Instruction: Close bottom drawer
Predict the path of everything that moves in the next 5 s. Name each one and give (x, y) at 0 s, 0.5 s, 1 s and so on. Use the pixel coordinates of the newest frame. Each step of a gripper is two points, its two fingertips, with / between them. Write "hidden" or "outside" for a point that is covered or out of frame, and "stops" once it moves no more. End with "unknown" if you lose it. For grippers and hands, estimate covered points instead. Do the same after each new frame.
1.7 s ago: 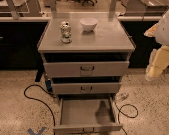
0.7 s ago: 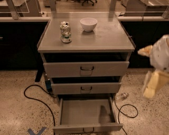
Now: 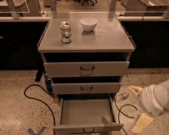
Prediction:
robot gripper: (130, 87)/(134, 132) (127, 96)/(131, 133) (124, 106)/(128, 134) (122, 117)/(125, 134) (119, 120)/(121, 134) (119, 122)/(120, 134) (118, 126)/(118, 134) (116, 128)/(115, 134) (116, 122)/(112, 134) (117, 120)/(110, 134) (116, 125)/(109, 134)

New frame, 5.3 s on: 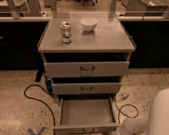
robot gripper: (116, 129)/(109, 134) (116, 132)/(108, 134) (117, 134)/(109, 134) (116, 134)/(109, 134) (115, 134)/(107, 134) (110, 134)/(101, 134) (107, 134)/(98, 134) (107, 134)/(97, 134) (106, 134)/(97, 134) (104, 132)/(94, 134) (102, 127)/(93, 134)

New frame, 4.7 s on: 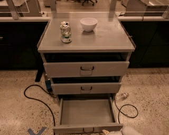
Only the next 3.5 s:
gray drawer with black handle: (87, 114) (87, 110) (87, 107) (87, 104) (87, 102) (86, 100) (86, 97) (86, 95)
robot gripper: (103, 131)/(94, 134) (101, 125)/(93, 134) (100, 119)/(92, 133) (99, 115)/(91, 133) (98, 114)/(90, 131) (97, 112)/(89, 127) (96, 107)/(87, 121) (95, 104)/(86, 117)

